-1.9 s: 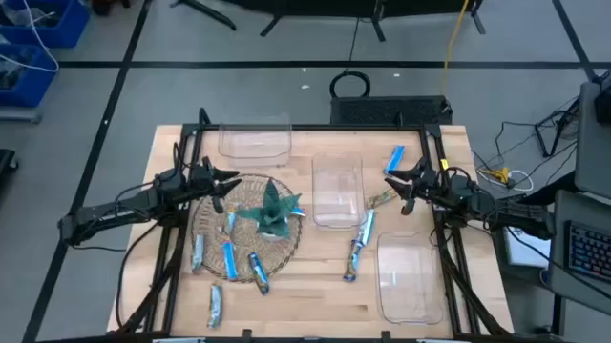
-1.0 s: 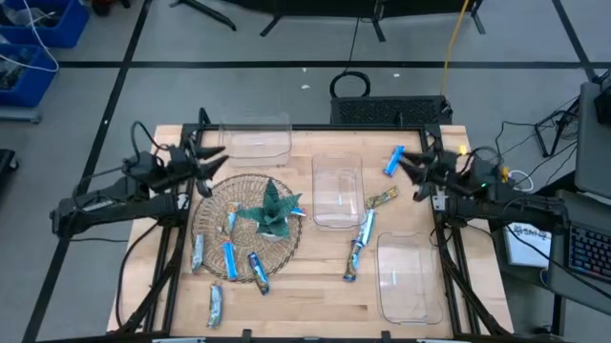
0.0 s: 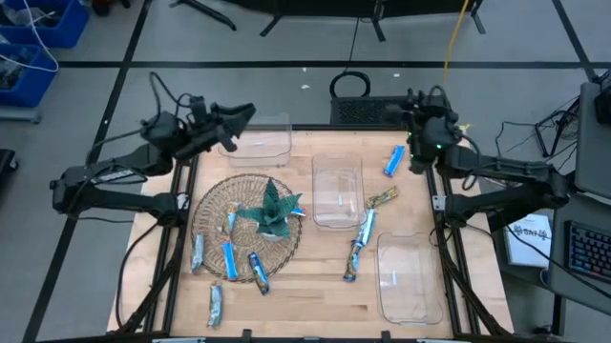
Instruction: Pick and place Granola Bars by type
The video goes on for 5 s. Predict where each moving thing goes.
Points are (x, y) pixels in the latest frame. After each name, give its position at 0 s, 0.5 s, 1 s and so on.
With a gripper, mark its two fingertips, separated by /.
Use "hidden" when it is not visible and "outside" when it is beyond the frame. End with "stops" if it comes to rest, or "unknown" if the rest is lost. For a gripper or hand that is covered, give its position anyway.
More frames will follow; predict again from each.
blue granola bar: (393, 160) (393, 160) (393, 160) (393, 160) (393, 160) (393, 160) (393, 160) (391, 161) (371, 168) (350, 174) (339, 188)
robot's left gripper: (255, 105)/(257, 109) (264, 118)/(264, 122) (267, 131)/(266, 137) (268, 133)/(266, 138) (268, 132)/(266, 138) (268, 133)/(266, 138) (268, 133)/(266, 138) (268, 134)/(266, 139) (269, 141)/(267, 147) (267, 171)/(267, 178) (247, 224)/(247, 231)
robot's right gripper: (413, 89)/(422, 91) (420, 73)/(432, 75) (380, 87)/(395, 85) (356, 101)/(369, 97) (395, 122)/(406, 125) (393, 155)/(403, 160) (387, 160)/(397, 165) (384, 164)/(391, 166) (376, 149)/(377, 149) (353, 181)/(353, 181) (348, 196)/(349, 196)

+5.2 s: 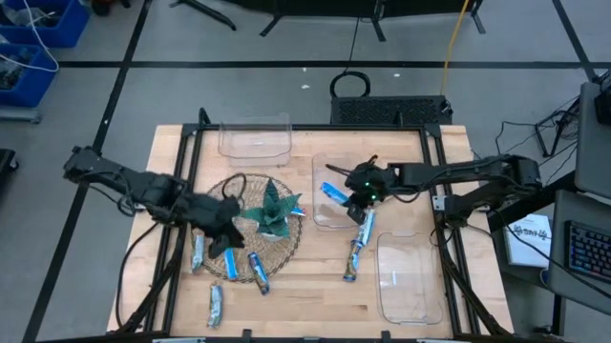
blue granola bar: (335, 194) (336, 206) (337, 217) (337, 224) stops
blue and brown granola bar: (259, 272) (259, 272) (259, 272) (259, 272) (259, 272) (259, 272) (260, 273) (269, 276) (273, 275) (272, 211) (277, 167)
robot's left gripper: (244, 242)/(245, 249) (249, 275)/(255, 276) (255, 295)/(262, 292) (263, 283)/(270, 282) (252, 282)/(259, 280) (253, 284)/(267, 279) (259, 288)/(272, 283) (269, 289)/(271, 288) (273, 293)/(274, 293) (275, 226)/(275, 226) (283, 172)/(283, 173)
robot's right gripper: (344, 203)/(344, 202) (342, 211)/(344, 205) (330, 203)/(331, 192) (334, 197)/(335, 184) (334, 193)/(336, 180) (334, 193)/(336, 180) (334, 193)/(336, 180) (333, 192)/(335, 179) (330, 183)/(334, 172) (315, 171)/(318, 162) (311, 152)/(315, 144)

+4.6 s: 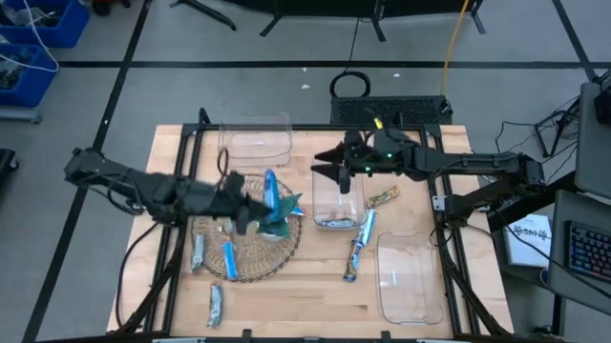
blue and brown granola bar: (271, 195) (279, 160) (292, 156) (306, 159) (313, 161) (326, 172) (335, 191) (336, 203) stops
robot's left gripper: (276, 207)/(276, 208) (285, 167)/(286, 168) (304, 171)/(304, 172) (313, 174)/(313, 175) (316, 178)/(317, 181) (282, 162)/(286, 172) (265, 153)/(268, 161) (266, 161)/(267, 169) (266, 163)/(266, 173) (264, 174)/(262, 184) (263, 175)/(262, 185)
robot's right gripper: (313, 165)/(316, 156) (310, 149)/(313, 141) (305, 153)/(309, 144) (305, 156)/(309, 149) (306, 155)/(307, 154) (330, 157)/(330, 157) (327, 196)/(327, 195) (328, 202)/(330, 198) (333, 219)/(331, 210) (337, 251)/(329, 242) (357, 269)/(342, 261)

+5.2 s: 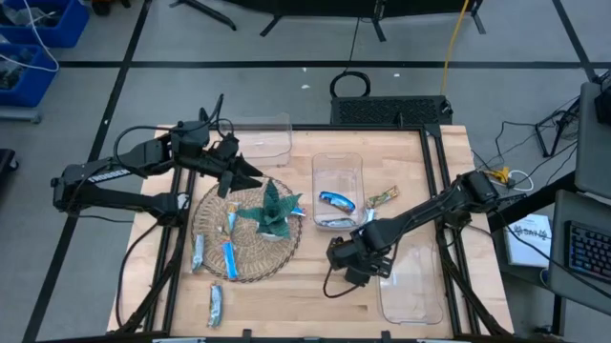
robot's left gripper: (263, 175)/(262, 185) (263, 175)/(262, 185) (263, 176)/(262, 186) (262, 179)/(263, 184) (258, 194)/(253, 198) (254, 200)/(249, 204) (253, 201)/(247, 205) (253, 202)/(246, 207) (252, 202)/(245, 207) stops
robot's right gripper: (360, 269)/(345, 263) (351, 274)/(338, 270) (339, 262)/(330, 252) (325, 244)/(336, 236) (330, 246)/(346, 245) (336, 249)/(349, 249) (342, 250)/(355, 250) (338, 258)/(351, 258) (345, 272)/(356, 271) (350, 273)/(361, 271) (350, 276)/(351, 276)

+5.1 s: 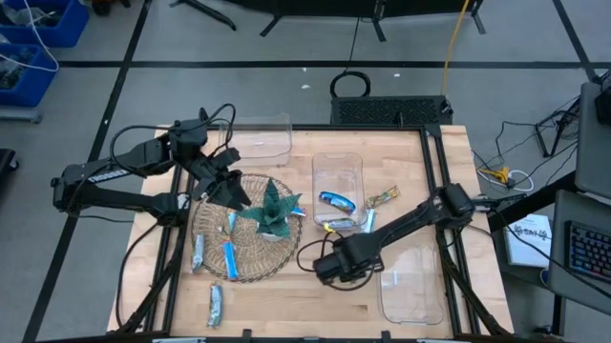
gold-green granola bar: (382, 197) (382, 197) (382, 197) (382, 197) (382, 197) hidden hidden hidden (392, 191) hidden (403, 259)
robot's left gripper: (250, 205)/(242, 210) (260, 190)/(256, 195) (263, 178)/(263, 183) (262, 180)/(262, 185) (260, 186)/(259, 191) (258, 191)/(256, 197) stops
robot's right gripper: (351, 276)/(352, 275) (350, 222)/(350, 221) (348, 197)/(348, 196) (354, 206)/(359, 200) (352, 194)/(358, 187) (383, 200)/(380, 186) (384, 202)/(379, 188) (384, 203)/(380, 190) (393, 188)/(393, 187) (411, 229)/(411, 228) (403, 255)/(403, 253)

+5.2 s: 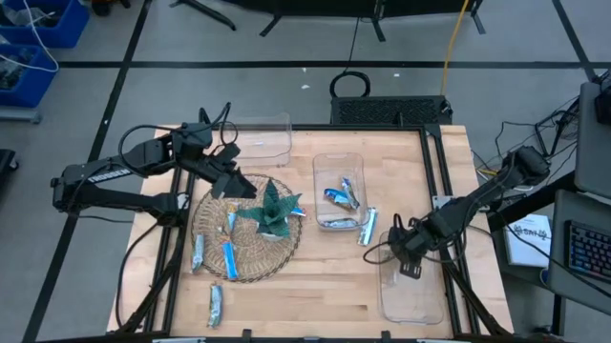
light blue granola bar: (367, 227) (367, 227) (367, 227) (367, 227) (367, 227) (368, 227) (377, 217) (395, 223) (414, 244) (408, 275) (411, 293)
robot's left gripper: (257, 191)/(256, 197) (257, 191)/(256, 197) (257, 191)/(256, 197) (257, 190)/(257, 195) (258, 188)/(258, 193) (258, 187)/(259, 192) (258, 187)/(259, 191) (258, 187)/(259, 191) (226, 205)/(234, 209) (206, 203)/(219, 206) (213, 218)/(228, 221)
robot's right gripper: (405, 262)/(406, 257) (415, 254)/(415, 246) (390, 211)/(386, 200) (380, 218)/(373, 209) (377, 223)/(367, 215) (372, 224)/(363, 217) (372, 214)/(372, 214) (401, 197)/(401, 197) (421, 242)/(421, 242) (408, 278)/(408, 277) (416, 294)/(414, 286)

